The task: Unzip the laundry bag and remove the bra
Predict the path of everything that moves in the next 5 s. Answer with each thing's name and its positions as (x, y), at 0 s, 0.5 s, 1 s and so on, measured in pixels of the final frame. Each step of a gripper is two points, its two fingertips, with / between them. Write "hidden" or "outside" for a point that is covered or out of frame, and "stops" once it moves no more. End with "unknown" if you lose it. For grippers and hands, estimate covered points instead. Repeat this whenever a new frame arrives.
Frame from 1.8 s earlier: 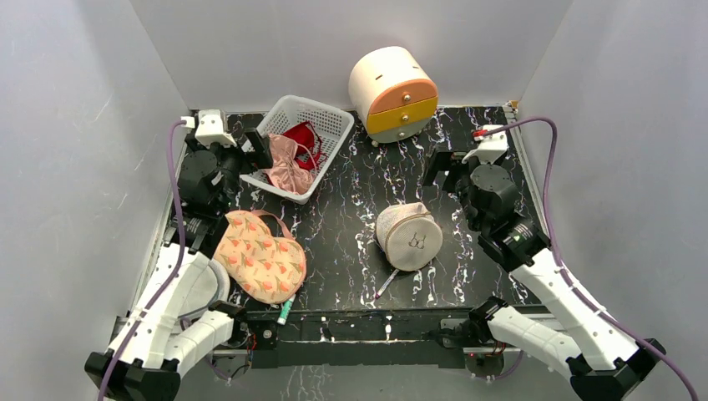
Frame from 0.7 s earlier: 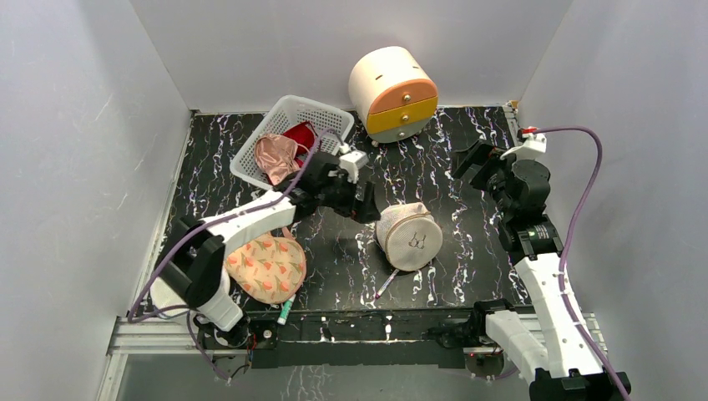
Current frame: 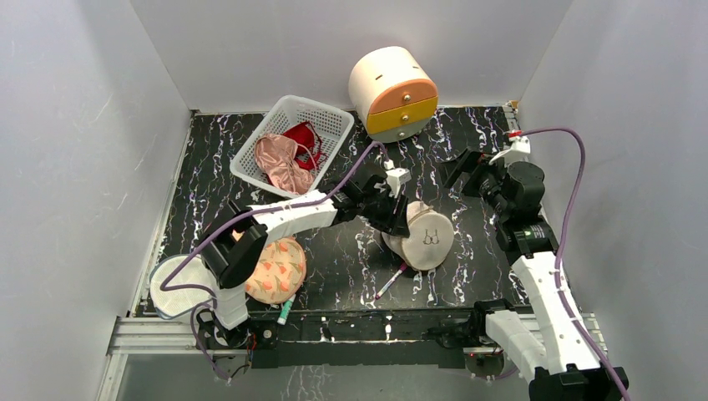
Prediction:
round white mesh laundry bag: (418, 236) (411, 226) (397, 221) (391, 221) stops
robot's left gripper: (400, 230)/(408, 234) (399, 221)/(399, 221) (376, 213)/(376, 213) (376, 215)/(376, 215) (376, 215)/(376, 215) (375, 213)/(375, 213) (362, 209)/(374, 216) (355, 184)/(376, 189) (379, 183)/(390, 187) stops
robot's right gripper: (438, 164)/(465, 168) (422, 176)/(447, 179) (406, 193)/(424, 193) (403, 202)/(410, 199) (402, 201)/(407, 197) (401, 203)/(406, 200) (403, 201)/(404, 201) (389, 201)/(389, 200) stops

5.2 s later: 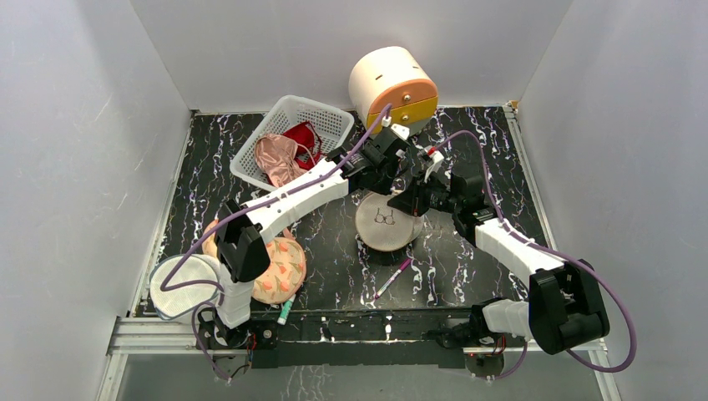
robot's left gripper: (381, 184)/(385, 186) (382, 183)/(386, 185) (384, 183)/(384, 183) (368, 180)/(368, 180) (369, 181)/(369, 181) (370, 183)/(370, 183) (366, 183)/(366, 183) (360, 175)/(363, 176) (379, 184)/(391, 188) stops
robot's right gripper: (388, 202)/(389, 202) (388, 201)/(388, 201) (389, 199)/(389, 199) (391, 199)/(393, 199) (388, 197)/(404, 192) (370, 193)/(375, 189) (383, 190)/(383, 190) (392, 195)/(392, 195) (388, 198)/(389, 198) stops

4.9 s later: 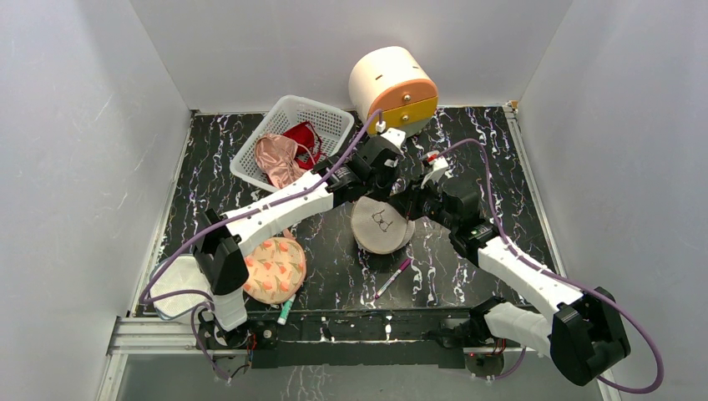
round white mesh laundry bag: (383, 223) (383, 223) (383, 223) (382, 222) (379, 219) (374, 218) (374, 220) (376, 219) (366, 214) (357, 216) (350, 217)
robot's left gripper: (383, 187)/(387, 189) (379, 187)/(382, 188) (379, 188)/(383, 190) (381, 188)/(382, 189) (373, 185)/(373, 185) (366, 182)/(366, 182) (368, 184)/(368, 184) (368, 185)/(368, 185) (353, 181)/(353, 181) stops
robot's right gripper: (388, 199)/(388, 198) (387, 199)/(388, 199) (387, 199)/(387, 199) (387, 199)/(387, 199) (388, 197)/(388, 197) (389, 198)/(398, 196) (380, 182)/(392, 177) (376, 191)/(378, 190) (385, 190)/(385, 190) (383, 189)/(395, 184) (368, 194)/(371, 193)

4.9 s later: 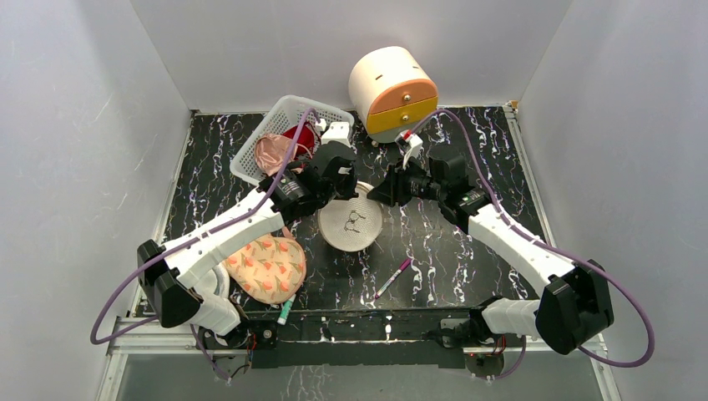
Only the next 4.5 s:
round white mesh laundry bag: (351, 217) (351, 217) (358, 216) (362, 214) (364, 214) (365, 211) (368, 212) (362, 214) (361, 215) (359, 218)
robot's right gripper: (367, 195)/(370, 193) (368, 194)/(368, 193) (385, 193)/(385, 193) (379, 197)/(390, 193) (363, 195)/(372, 190) (374, 187)/(375, 187) (384, 193)/(386, 193) (373, 191)/(385, 186) (364, 187)/(368, 184) (362, 188)/(364, 187)

